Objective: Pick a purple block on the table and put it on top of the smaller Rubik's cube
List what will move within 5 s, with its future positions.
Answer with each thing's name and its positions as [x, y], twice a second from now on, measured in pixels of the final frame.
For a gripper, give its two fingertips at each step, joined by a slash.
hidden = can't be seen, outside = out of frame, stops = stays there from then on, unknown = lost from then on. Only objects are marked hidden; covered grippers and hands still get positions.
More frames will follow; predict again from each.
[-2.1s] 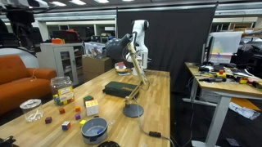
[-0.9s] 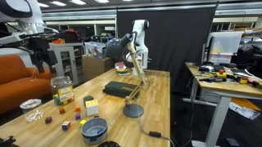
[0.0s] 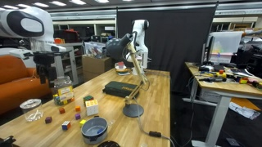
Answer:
gripper: [53, 87]/[44, 84] [55, 90]/[48, 86] [55, 91]/[48, 86] [66, 101]/[59, 95] [73, 105]/[67, 100] [74, 106]/[67, 101] [78, 109]/[72, 104] [80, 114]/[75, 107] [80, 118]/[77, 111] [80, 117]/[78, 113] [82, 112]/[81, 111]

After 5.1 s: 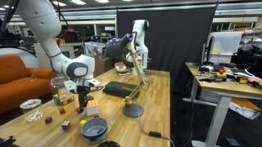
purple block: [79, 111] [80, 100] [80, 90] [80, 90] [81, 90] [84, 92] [86, 93] [89, 93] [88, 95] stops
gripper: [82, 111]/[81, 110] [82, 100]/[81, 99] [82, 91]/[81, 90] [82, 91]/[81, 89] [82, 91]/[81, 90] [86, 94]/[84, 93] [90, 92]/[89, 92] [92, 93]/[90, 92] [90, 94]/[88, 93] stops

